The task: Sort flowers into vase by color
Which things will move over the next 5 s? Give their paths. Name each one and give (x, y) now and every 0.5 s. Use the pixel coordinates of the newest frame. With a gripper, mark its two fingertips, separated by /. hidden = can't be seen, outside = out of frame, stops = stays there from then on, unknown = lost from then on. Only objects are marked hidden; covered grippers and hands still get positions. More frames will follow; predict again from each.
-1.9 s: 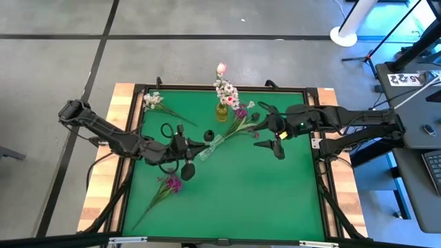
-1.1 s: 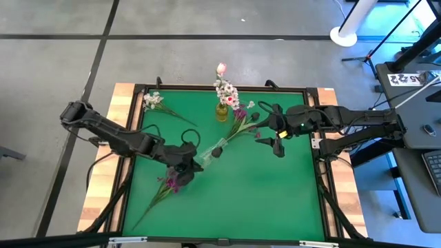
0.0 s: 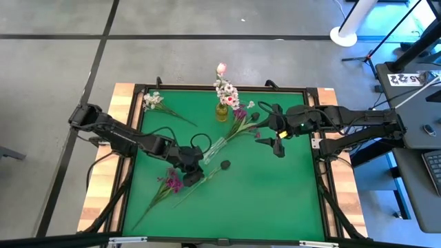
robot's left gripper: (203, 172)/(204, 177) (214, 147)/(217, 156) (218, 134)/(221, 143) (218, 135)/(222, 144) (219, 139)/(223, 149) (217, 134)/(221, 143) (218, 141)/(221, 149) (216, 139)/(220, 148) (216, 142)/(220, 151) (214, 145)/(218, 153) (215, 146)/(218, 152)

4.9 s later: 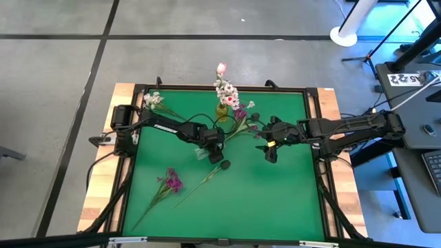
clear glass vase: (209, 147) (209, 148) (210, 148) (214, 150) (217, 151) (218, 150) (220, 151) (219, 150) (219, 149) (218, 147) (216, 140)
purple flower bunch: (236, 127) (236, 127) (236, 128) (241, 131) (246, 133) (250, 133) (254, 131) (257, 129) (260, 127) (263, 126) (261, 116)
black rose with green stem: (236, 130) (236, 130) (236, 131) (241, 134) (246, 137) (251, 138) (256, 138) (259, 137) (262, 136) (265, 136) (263, 127)
robot's left gripper: (215, 146)/(218, 152) (215, 147)/(218, 153) (216, 145)/(219, 151) (219, 144)/(222, 150) (222, 143)/(226, 150) (224, 143)/(227, 150) (228, 143)/(231, 150) (231, 143)/(235, 150) (230, 142)/(233, 151) (230, 139)/(233, 148) (226, 132)/(229, 142)
robot's right gripper: (256, 147)/(258, 135) (260, 134)/(265, 123) (257, 121)/(263, 114) (258, 114)/(264, 108) (257, 115)/(262, 108) (256, 118)/(259, 111) (278, 108)/(279, 97) (291, 109)/(292, 97) (295, 110)/(294, 97) (320, 113)/(317, 96) (309, 116)/(306, 100)

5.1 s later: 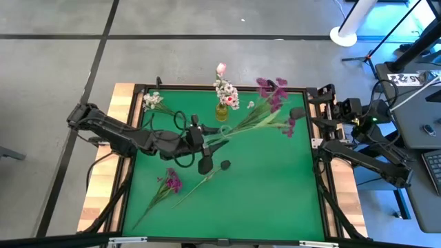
clear glass vase: (215, 138) (213, 135) (215, 130) (217, 131) (219, 132) (224, 134) (224, 134) (224, 135) (225, 136) (224, 138) (227, 141)
purple flower bunch: (260, 114) (260, 112) (257, 107) (258, 107) (258, 109) (259, 110) (256, 112) (256, 112) (252, 113) (245, 117) (239, 122)
black rose with green stem: (263, 125) (260, 121) (257, 115) (258, 116) (258, 117) (259, 120) (257, 121) (257, 121) (253, 122) (247, 127) (243, 130)
robot's left gripper: (225, 131)/(228, 141) (223, 127)/(226, 137) (225, 122)/(228, 132) (228, 124)/(229, 134) (229, 126)/(230, 136) (233, 128)/(235, 138) (234, 128)/(235, 138) (234, 129)/(235, 139) (233, 130)/(235, 142) (229, 132)/(232, 144) (221, 139)/(223, 150)
robot's right gripper: (310, 117)/(307, 100) (294, 121)/(290, 107) (272, 126)/(267, 112) (247, 133)/(241, 118) (233, 135)/(227, 120) (233, 135)/(226, 120) (232, 135)/(226, 122) (232, 134)/(227, 124) (230, 136)/(226, 126) (226, 138)/(222, 129) (226, 142)/(223, 133)

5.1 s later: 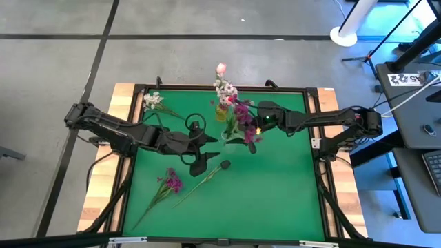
clear glass vase: (228, 141) (233, 144) (236, 146) (238, 145) (238, 146) (237, 146) (235, 145) (236, 144) (237, 146) stops
purple flower bunch: (237, 123) (236, 125) (242, 126) (245, 126) (246, 127) (245, 128) (244, 129) (244, 129) (244, 131) stops
black rose with green stem: (242, 131) (243, 133) (248, 134) (250, 133) (251, 134) (250, 133) (249, 133) (248, 133) (248, 136) (248, 139) (248, 140)
robot's left gripper: (218, 141)/(220, 153) (211, 148)/(214, 160) (210, 151)/(212, 163) (210, 152)/(212, 162) (210, 152)/(212, 161) (210, 150)/(212, 160) (211, 145)/(213, 154) stops
robot's right gripper: (226, 142)/(224, 134) (230, 145)/(227, 137) (234, 144)/(232, 136) (237, 143)/(236, 135) (235, 145)/(235, 138) (235, 147)/(234, 139) (232, 143)/(231, 136) (233, 144)/(232, 136) (235, 148)/(233, 139) (235, 149)/(234, 139) (237, 152)/(236, 140)

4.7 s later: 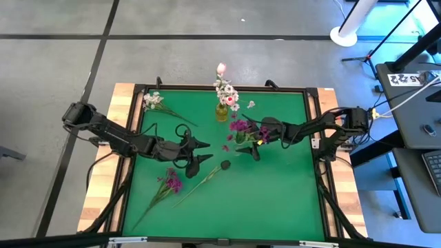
black rose with green stem: (205, 181) (205, 181) (205, 181) (205, 181) (205, 181) (205, 181) (204, 179) (204, 176) (215, 172) (220, 165) (224, 151)
robot's left gripper: (210, 147)/(212, 156) (210, 147)/(212, 157) (207, 154)/(208, 163) (205, 167)/(207, 175) (206, 176)/(208, 185) (199, 174)/(203, 182) (199, 174)/(203, 181) (201, 175)/(202, 176) (215, 175)/(215, 175) (216, 182)/(216, 182) (225, 149)/(225, 149)
robot's right gripper: (236, 150)/(234, 139) (239, 151)/(237, 140) (246, 151)/(245, 139) (256, 146)/(257, 135) (269, 142)/(272, 131) (269, 141)/(273, 130) (272, 129)/(278, 119) (278, 115)/(286, 105) stops

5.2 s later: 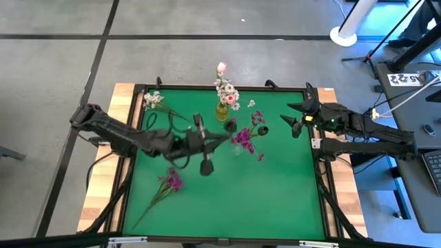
black rose with green stem: (229, 139) (235, 126) (240, 120) (240, 122) (233, 123) (235, 128) (238, 133) (237, 132) (237, 133) (238, 131) (241, 127)
robot's left gripper: (229, 137)/(229, 137) (234, 117)/(234, 117) (240, 119)/(240, 119) (242, 123)/(242, 123) (233, 123)/(233, 123) (236, 127)/(236, 127) (238, 133)/(238, 133) (237, 137)/(237, 137) (237, 136)/(237, 136) (237, 137)/(237, 137) (235, 133)/(237, 139)

